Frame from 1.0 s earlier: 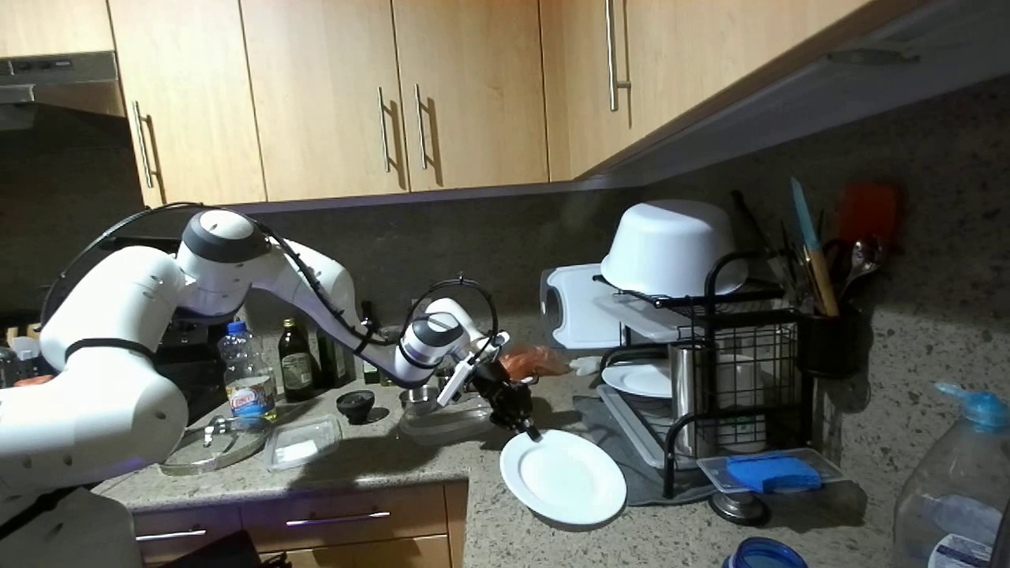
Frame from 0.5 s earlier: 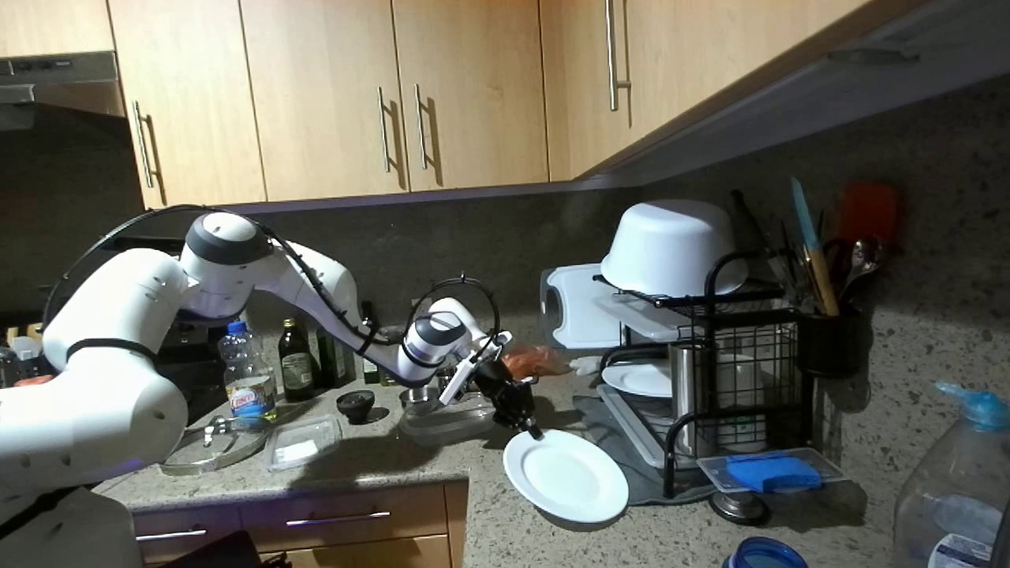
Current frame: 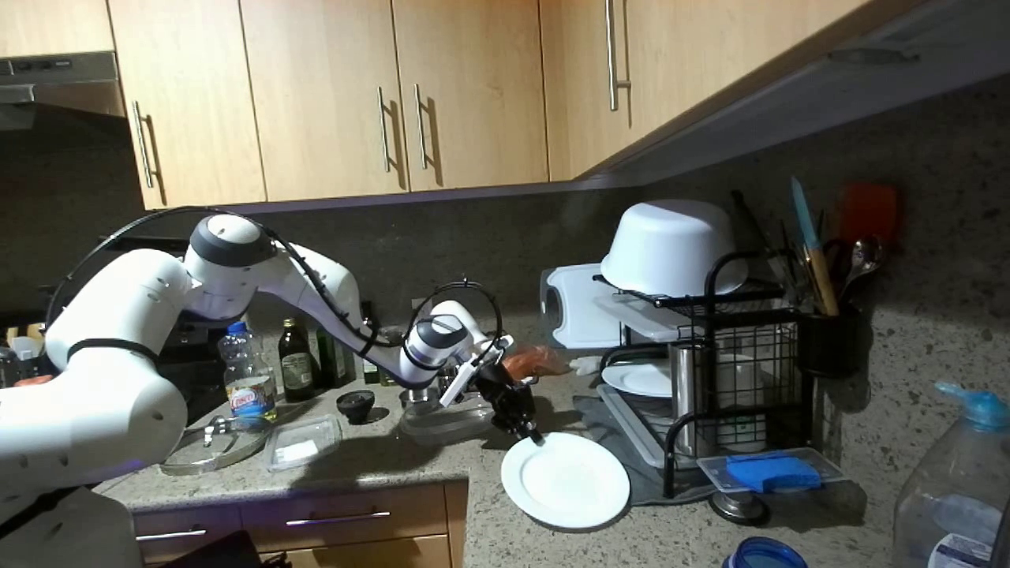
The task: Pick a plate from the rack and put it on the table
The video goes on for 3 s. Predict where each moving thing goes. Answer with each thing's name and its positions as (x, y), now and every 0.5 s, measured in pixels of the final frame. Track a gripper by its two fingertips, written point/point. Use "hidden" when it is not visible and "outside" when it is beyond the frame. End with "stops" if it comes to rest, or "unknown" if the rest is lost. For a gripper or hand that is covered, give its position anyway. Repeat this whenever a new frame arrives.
gripper: (537, 438)/(532, 443) (538, 440)/(534, 445) (541, 436)/(533, 444) (543, 438)/(534, 445) (546, 430)/(538, 439) (540, 368)/(526, 389) (514, 337)/(497, 360)

